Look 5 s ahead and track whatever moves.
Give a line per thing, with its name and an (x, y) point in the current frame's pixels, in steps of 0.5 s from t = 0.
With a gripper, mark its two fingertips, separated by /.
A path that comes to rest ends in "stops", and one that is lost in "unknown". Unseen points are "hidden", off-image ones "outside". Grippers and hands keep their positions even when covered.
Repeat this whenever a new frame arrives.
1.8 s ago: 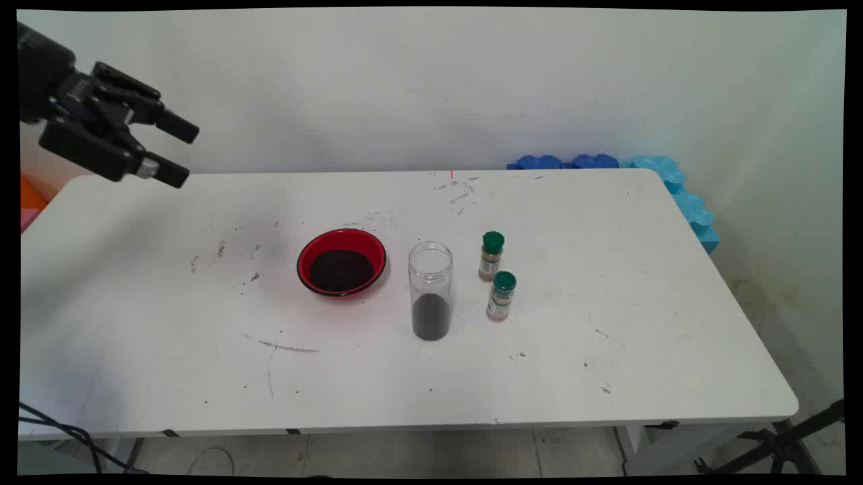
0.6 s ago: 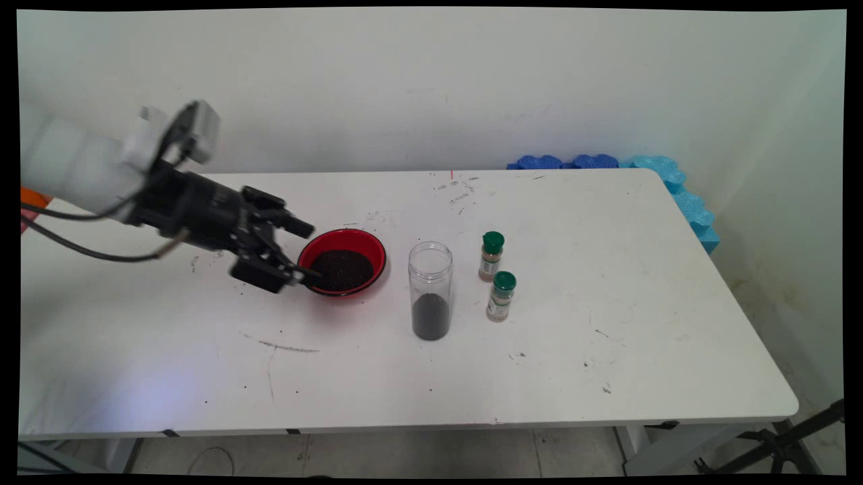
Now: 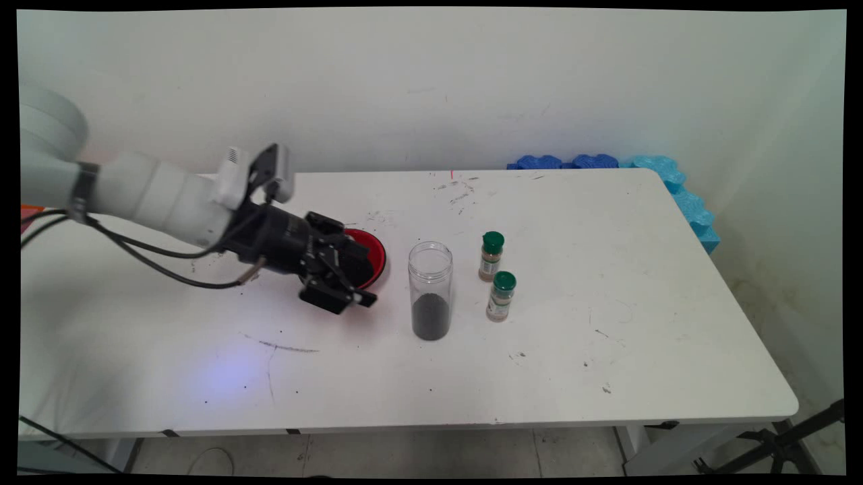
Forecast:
clear plastic jar: (430, 290) (430, 290) (430, 289) (427, 285) (409, 266) (392, 248) (365, 232) (338, 226) (327, 222) (325, 219) (326, 227)
black two-finger gripper: (374, 300)/(367, 251) (399, 304)/(392, 256) (422, 306)/(416, 261) (430, 298)/(425, 260) (412, 279)/(408, 242) (393, 261)/(391, 224) (361, 245)/(364, 206) (332, 236)/(337, 200) (325, 222)/(328, 202) (328, 207)/(327, 205) (332, 209)/(324, 216)

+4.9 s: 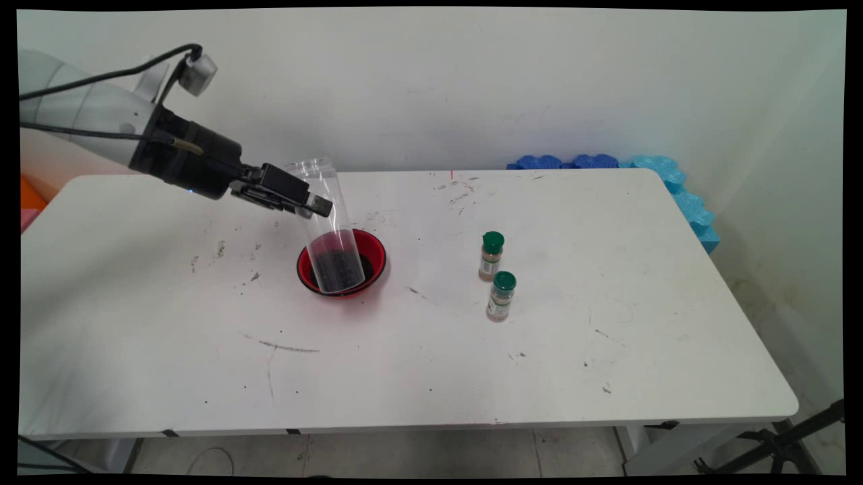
clear plastic jar: (325, 226) (336, 232) (346, 237) (354, 238) (361, 228) (368, 217) (372, 205) (375, 189) (377, 176) (378, 167) (381, 159)
black two-finger gripper: (330, 209)/(324, 214) (340, 209)/(326, 224) (349, 209)/(328, 234) (356, 208)/(333, 239) (359, 200)/(339, 238) (362, 191)/(346, 234) (364, 181)/(355, 225) (363, 168)/(359, 214) (362, 158)/(360, 204) (362, 151)/(362, 197) (364, 145)/(365, 190)

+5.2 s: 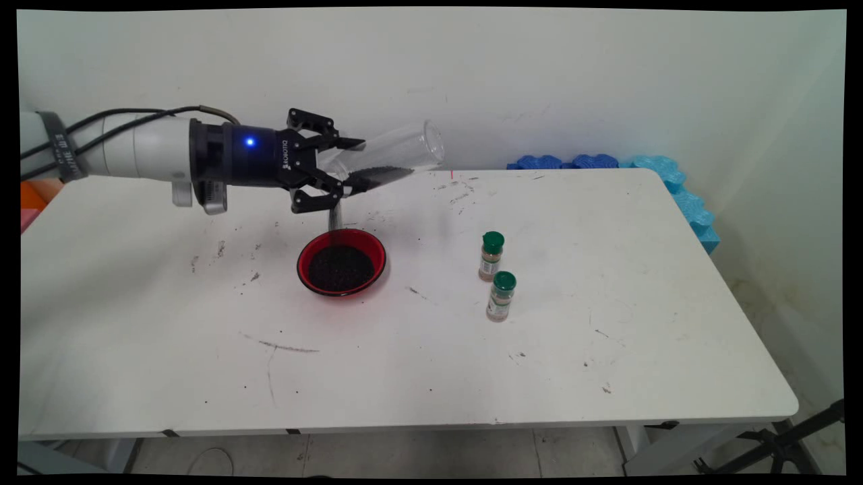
clear plastic jar: (382, 156) (385, 152) (389, 144) (394, 138) (395, 137) (395, 136) (395, 136) (391, 141) (385, 148) (381, 155) (377, 160)
black two-finger gripper: (365, 143)/(367, 187) (367, 138)/(370, 182) (370, 131)/(375, 174) (372, 127)/(379, 170) (372, 127)/(381, 170) (372, 127)/(382, 170) (372, 127)/(382, 170) (371, 129)/(378, 173) (370, 132)/(373, 177) (369, 133)/(367, 179) (368, 132)/(361, 178)

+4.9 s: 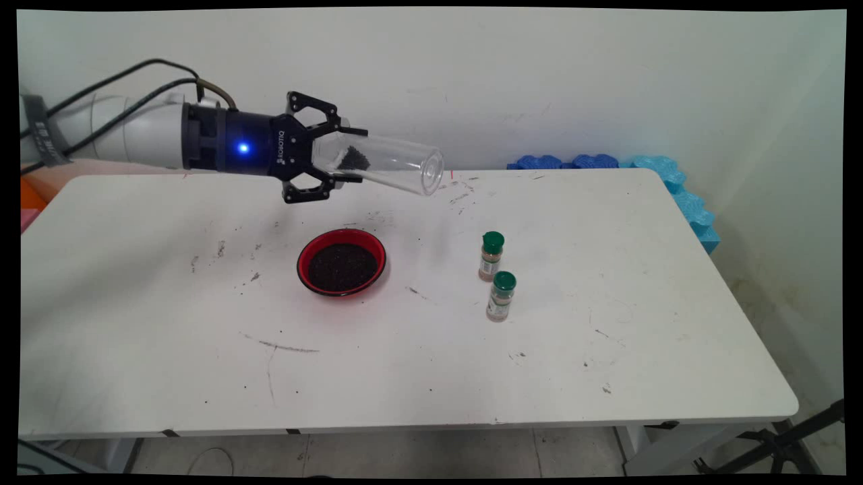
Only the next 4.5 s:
clear plastic jar: (378, 160) (375, 158) (375, 171) (379, 174) (382, 191) (392, 221) (405, 242) (420, 266) (431, 289) (433, 303)
black two-finger gripper: (368, 133)/(361, 179) (368, 128)/(357, 171) (372, 145)/(352, 174) (379, 157)/(361, 168) (387, 186)/(376, 179) (397, 224)/(384, 201) (411, 249)/(398, 222) (425, 276)/(414, 245) (435, 299)/(426, 265) (438, 315)/(429, 278)

